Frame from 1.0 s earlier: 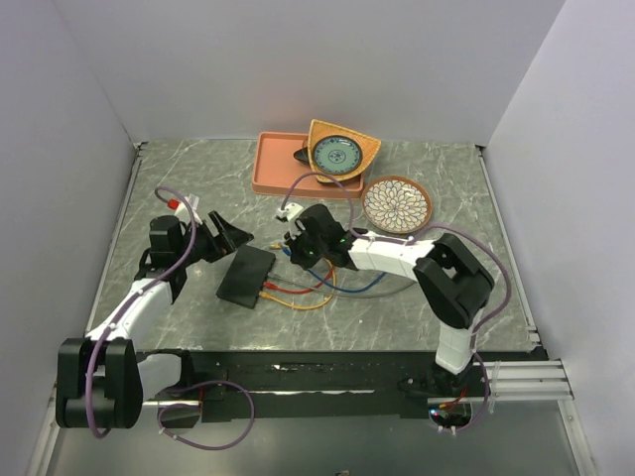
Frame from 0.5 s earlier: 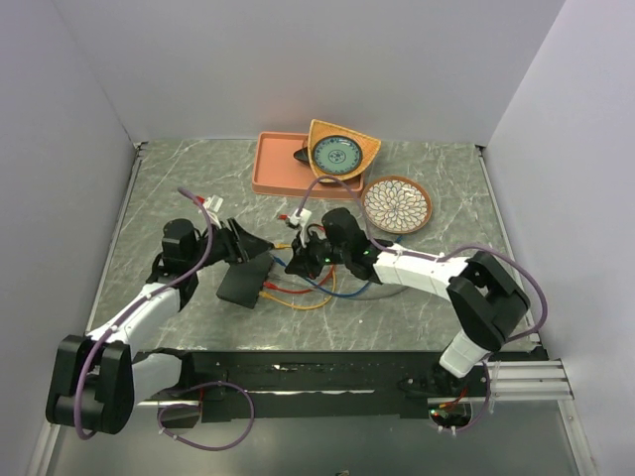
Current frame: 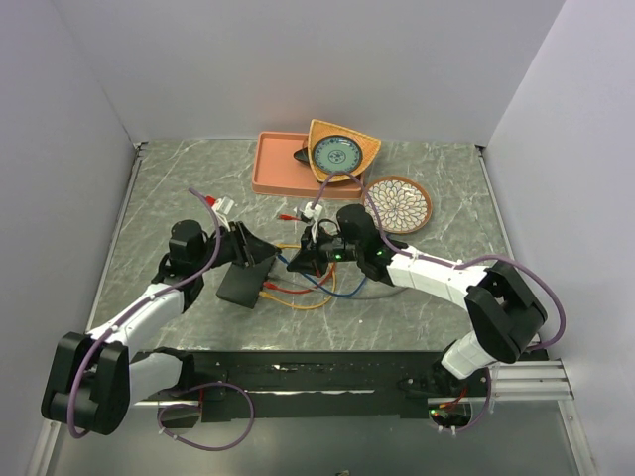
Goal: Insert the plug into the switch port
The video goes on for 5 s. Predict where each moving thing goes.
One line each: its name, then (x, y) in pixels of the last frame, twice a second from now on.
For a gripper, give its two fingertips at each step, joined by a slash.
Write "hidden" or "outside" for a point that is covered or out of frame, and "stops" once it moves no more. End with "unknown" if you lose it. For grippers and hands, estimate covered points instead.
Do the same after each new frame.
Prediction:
robot's left gripper: (273, 249)/(280, 249) (282, 250)/(283, 250) (286, 251)/(286, 252) (287, 252)/(287, 252) (287, 251)/(287, 252) (274, 237)/(289, 241) (242, 230)/(258, 224) (228, 250)/(242, 241) (235, 257)/(246, 249) stops
robot's right gripper: (288, 267)/(288, 267) (286, 271)/(291, 261) (287, 259)/(293, 249) (287, 263)/(289, 257) (286, 262)/(286, 262) (295, 263)/(295, 263) (300, 254)/(300, 254) (293, 263)/(293, 263) (289, 268)/(289, 268) (285, 270)/(285, 270) (284, 272)/(284, 272)

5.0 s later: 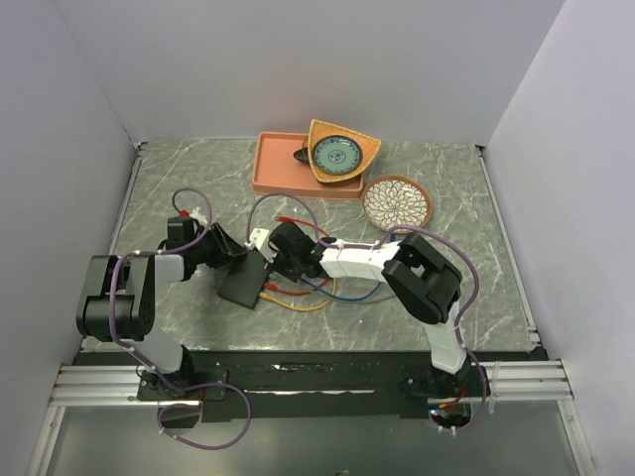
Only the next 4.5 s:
robot's left gripper: (239, 255)/(246, 250) (239, 254)/(246, 249) (239, 254)/(246, 249) (239, 253)/(246, 248) (236, 249)/(241, 246) (234, 248)/(239, 245) (233, 251)/(239, 247) (213, 248)/(233, 231) (192, 229)/(214, 212) (201, 232)/(223, 218)
robot's right gripper: (284, 272)/(284, 272) (284, 270)/(284, 270) (281, 268)/(281, 268) (280, 267)/(280, 267) (274, 265)/(274, 265) (272, 264)/(272, 264) (270, 266)/(273, 260) (281, 268)/(300, 243) (291, 256)/(315, 231) (322, 265)/(349, 244)

